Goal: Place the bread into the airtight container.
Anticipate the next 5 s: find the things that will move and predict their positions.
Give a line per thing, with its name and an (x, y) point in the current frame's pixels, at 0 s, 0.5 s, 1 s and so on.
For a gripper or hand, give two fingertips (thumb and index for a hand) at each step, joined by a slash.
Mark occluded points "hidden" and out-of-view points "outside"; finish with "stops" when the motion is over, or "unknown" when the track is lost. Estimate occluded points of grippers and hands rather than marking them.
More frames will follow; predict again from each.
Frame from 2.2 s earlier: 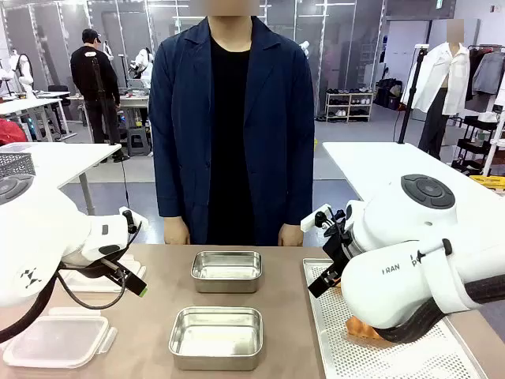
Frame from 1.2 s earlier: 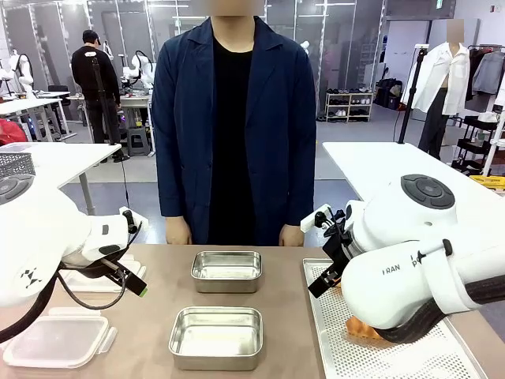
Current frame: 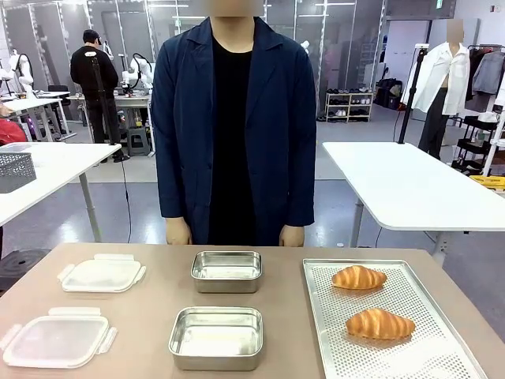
robot's right gripper: outside outside outside outside outside (437, 172)/(458, 209) (400, 233)/(415, 266) (392, 261)/(404, 293) (393, 257)/(404, 289) (386, 270)/(396, 302) (381, 286)/(389, 316)

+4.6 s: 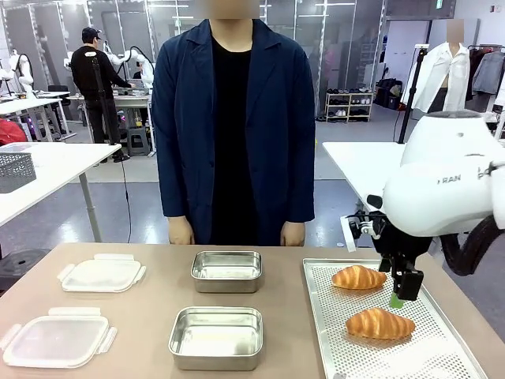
large croissant: (380, 324) (380, 324) (380, 324) (380, 323) (379, 322) (372, 308) (339, 287) (264, 295) (238, 311) (221, 324) (219, 332)
robot's right gripper: (384, 274)/(394, 305) (381, 289)/(388, 319) (379, 299)/(387, 330) (377, 307)/(386, 336) (376, 318)/(381, 333) (376, 311)/(380, 324) (335, 285)/(336, 297) (263, 295)/(262, 308) (235, 306)/(233, 319) (226, 320)/(222, 339) (223, 315)/(217, 340)

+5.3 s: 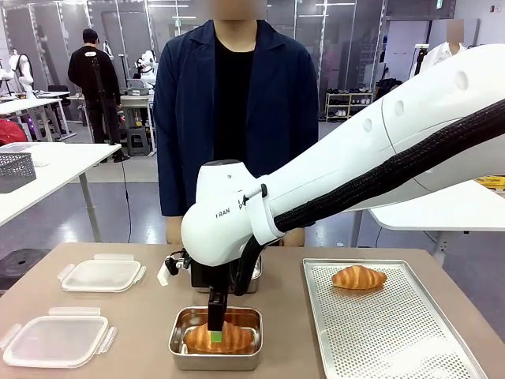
large clear plastic lid: (58, 340) (58, 340) (58, 340) (58, 340) (58, 340) (58, 340) (58, 340) (63, 332) (87, 296) (129, 278) (217, 320)
hand on the left: (190, 244)/(185, 250) (192, 243)/(186, 249) (193, 243)/(188, 249) (196, 242)/(190, 249) (201, 241)/(196, 246) (201, 240)/(197, 245) (157, 242)/(152, 248) (80, 253)/(71, 261) (66, 264)/(65, 274) (78, 281)/(80, 292) (170, 316)/(159, 324)
hand on the right: (281, 246)/(286, 253) (282, 246)/(287, 253) (283, 246)/(288, 253) (285, 246)/(290, 253) (289, 245)/(294, 252) (288, 244)/(293, 251) (246, 239)/(247, 248) (173, 232)/(166, 246) (167, 244)/(157, 261) (183, 265)/(175, 283) (261, 313)/(275, 322)
robot's right gripper: (223, 312)/(217, 340) (223, 312)/(218, 340) (223, 312)/(218, 340) (225, 304)/(219, 332) (280, 233)/(274, 261) (396, 192)/(384, 219) (462, 212)/(440, 235) (416, 248)/(399, 273) (405, 249)/(391, 274) (399, 239)/(389, 265) (401, 230)/(396, 256)

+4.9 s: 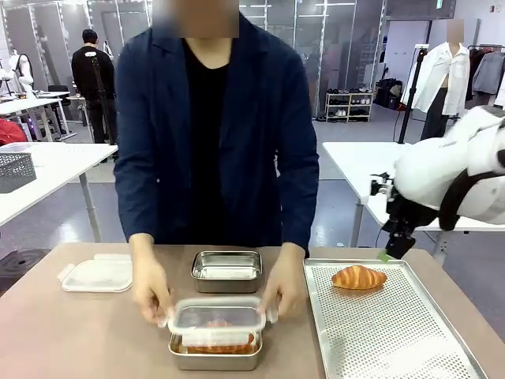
large clear plastic lid: (217, 317) (216, 332) stops
hand on the left: (170, 313)/(159, 322) (170, 327)/(159, 333) (198, 333)/(183, 352) (216, 338)/(199, 367) (196, 341)/(186, 369) (148, 261)/(130, 295) (192, 230)/(186, 237) (171, 243)/(166, 250) (188, 243)/(183, 249) (206, 242)/(201, 249) (218, 242)/(213, 248)
hand on the right: (261, 310)/(275, 319) (258, 327)/(275, 336) (233, 334)/(251, 353) (218, 341)/(233, 367) (241, 348)/(239, 371) (307, 246)/(308, 275) (276, 216)/(279, 225) (293, 234)/(295, 238) (296, 237)/(300, 242) (300, 240)/(304, 246) (301, 243)/(306, 249)
robot's right gripper: (387, 232)/(383, 258) outside outside outside outside outside outside (432, 198)/(431, 231) (383, 205)/(386, 232) (363, 231)/(369, 256) (353, 249)/(361, 273)

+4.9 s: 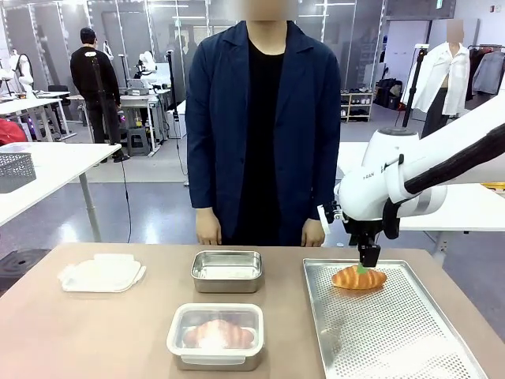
small croissant: (359, 278) (359, 278) (359, 278) (359, 278) (358, 276) (354, 260) (307, 240) (256, 235) (232, 247) (227, 255) (225, 267)
hand on the left: (219, 242)/(215, 248) (211, 242)/(205, 248) (183, 239)/(178, 244) (188, 241)/(183, 247) stops
hand on the right: (303, 243)/(308, 249) (294, 243)/(298, 249) (267, 243)/(271, 249) (275, 243)/(279, 249) stops
robot's right gripper: (354, 245)/(361, 269) (355, 258)/(362, 281) (354, 263)/(361, 284) (354, 268)/(360, 287) (356, 273)/(359, 284) (355, 258)/(357, 267) (311, 239)/(311, 247) (256, 231)/(253, 239) (234, 247)/(229, 255) (232, 252)/(223, 266) (231, 249)/(221, 266)

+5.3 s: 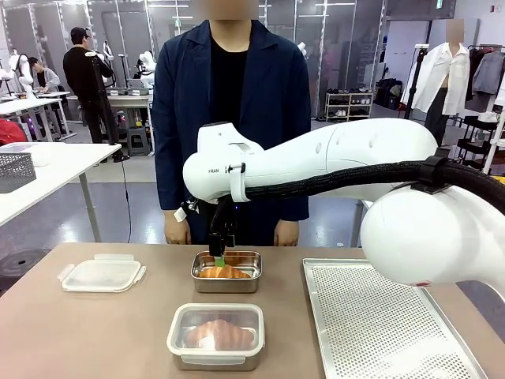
small clear plastic lid: (102, 275) (102, 275) (102, 275) (102, 275) (102, 275) (102, 275) (146, 258) (190, 241) (220, 241) (226, 265) (226, 265)
hand on the left: (189, 241)/(184, 247) (189, 241)/(184, 248) (189, 242)/(184, 249) (182, 241)/(177, 248) (152, 240)/(146, 247) (89, 237)/(83, 246) (126, 234)/(120, 243) (162, 232)/(156, 239) (186, 239)/(179, 246) (191, 261)/(182, 268) (223, 276)/(214, 288)
hand on the right: (275, 243)/(281, 249) (274, 242)/(279, 248) (273, 242)/(278, 247) (266, 241)/(271, 246) (233, 238)/(236, 245) (163, 232)/(163, 245) (197, 230)/(198, 240) (232, 228)/(233, 235) (255, 237)/(258, 245) (263, 265)/(267, 276) (223, 268)/(231, 283)
robot's right gripper: (231, 249)/(221, 266) (232, 249)/(221, 266) (232, 249)/(221, 266) (242, 229)/(230, 244) (298, 183)/(283, 193) (405, 158)/(385, 167) outside/(476, 133) outside/(484, 124) outside/(487, 121) stops

